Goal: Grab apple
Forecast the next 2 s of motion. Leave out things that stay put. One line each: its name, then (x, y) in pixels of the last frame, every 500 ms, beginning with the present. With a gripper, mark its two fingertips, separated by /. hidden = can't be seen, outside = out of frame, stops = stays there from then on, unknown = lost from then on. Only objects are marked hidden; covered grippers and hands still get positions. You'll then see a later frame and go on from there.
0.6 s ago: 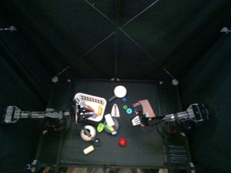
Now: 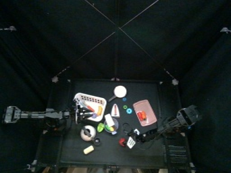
robot's right gripper: (123, 142)/(127, 136) (121, 140)/(126, 134) (121, 147)/(126, 139) (120, 145)/(125, 138) (120, 144)/(124, 138)

